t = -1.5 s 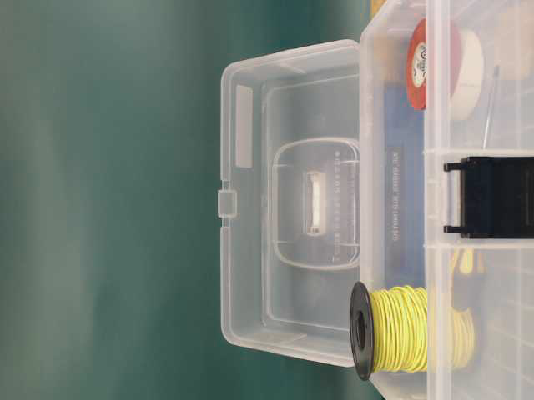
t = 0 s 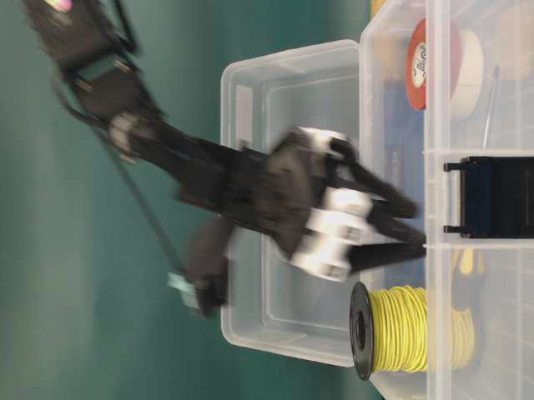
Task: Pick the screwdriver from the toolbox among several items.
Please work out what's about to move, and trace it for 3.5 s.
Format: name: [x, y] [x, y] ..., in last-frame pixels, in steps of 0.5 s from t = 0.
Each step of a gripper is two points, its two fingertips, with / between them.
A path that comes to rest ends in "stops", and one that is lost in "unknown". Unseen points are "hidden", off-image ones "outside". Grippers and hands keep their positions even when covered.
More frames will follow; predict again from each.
black and yellow screwdriver: [472, 258] [438, 243] [318, 189] [368, 231] hidden hidden hidden hidden
black and white robot gripper: [424, 248]/[416, 210] [446, 276]/[438, 253] [328, 220]/[321, 201] [397, 271]/[377, 252] outside outside [317, 140]/[288, 145] outside

